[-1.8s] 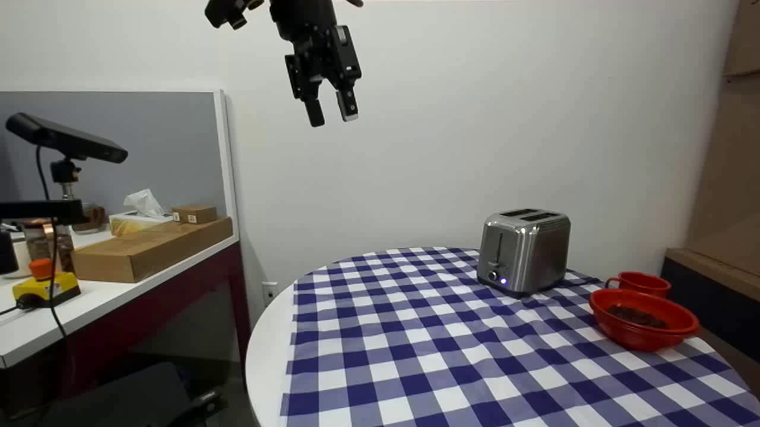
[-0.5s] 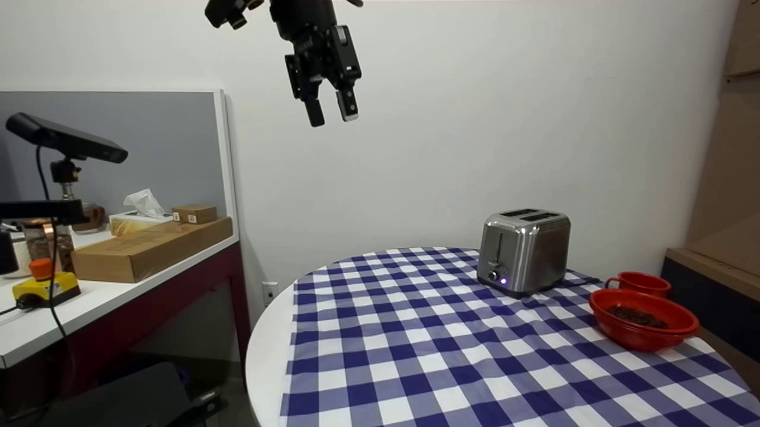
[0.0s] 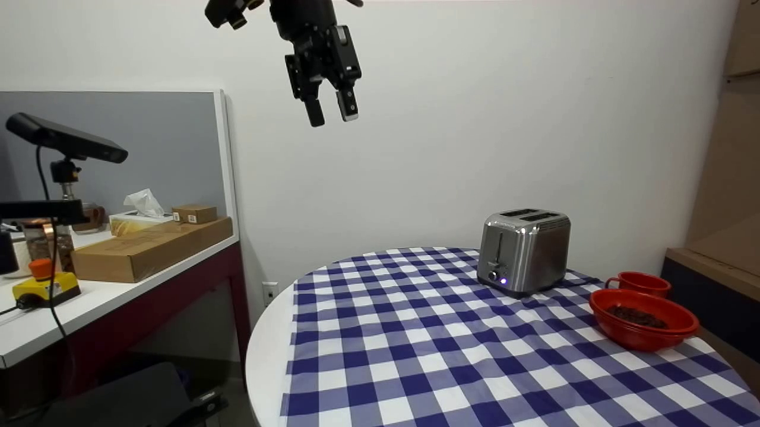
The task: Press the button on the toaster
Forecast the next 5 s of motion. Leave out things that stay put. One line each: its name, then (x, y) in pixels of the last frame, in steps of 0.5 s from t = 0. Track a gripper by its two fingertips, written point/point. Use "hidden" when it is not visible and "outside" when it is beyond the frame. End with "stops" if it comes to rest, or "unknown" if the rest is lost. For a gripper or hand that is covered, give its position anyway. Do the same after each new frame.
gripper: (352, 120)/(323, 126) (353, 119)/(323, 126) (389, 78)/(353, 98) (429, 105)/(391, 120) (468, 143)/(428, 155) (496, 164)/(457, 179) (505, 184)/(469, 197) (515, 205)/(480, 216) (524, 223)/(489, 233) (525, 242)/(491, 250) (523, 255)/(490, 261)

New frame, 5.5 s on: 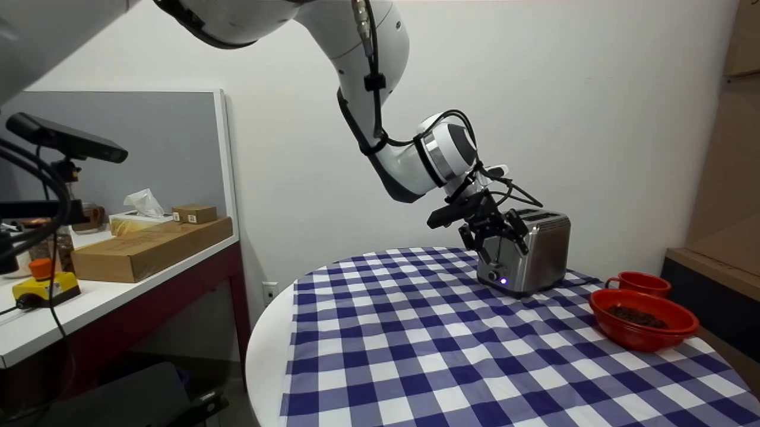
gripper: (524, 257)/(491, 263) (528, 265)/(497, 270) (524, 281)/(494, 284) (527, 285)/(499, 286) (528, 285)/(500, 285) (529, 286)/(502, 285) (534, 289)/(506, 288) (534, 288)/(507, 286) (532, 287)/(504, 286) stops

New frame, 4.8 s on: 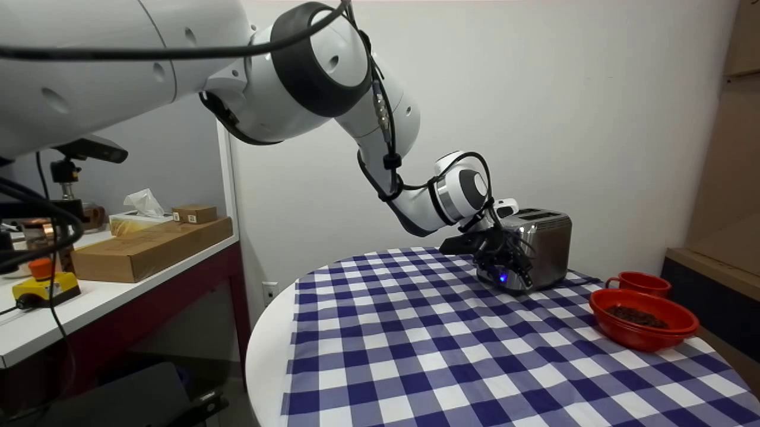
gripper: (528, 287)/(501, 284) (530, 284)/(503, 280) (527, 284)/(500, 280) (526, 289)/(497, 286) (532, 287)/(503, 285) (530, 289)/(502, 286) (531, 285)/(502, 283) (534, 284)/(505, 283) (538, 280)/(510, 280) (536, 280)/(509, 280) (520, 272)/(489, 270)

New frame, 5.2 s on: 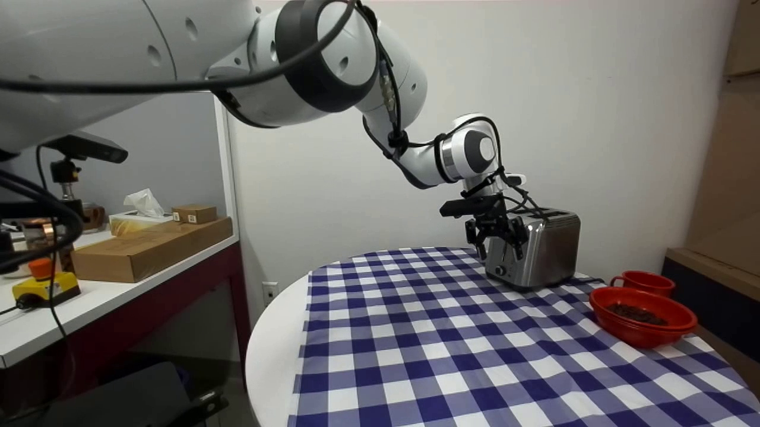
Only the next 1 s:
gripper: (518, 263)/(487, 261) (512, 249)/(478, 248) (467, 249)/(435, 242)

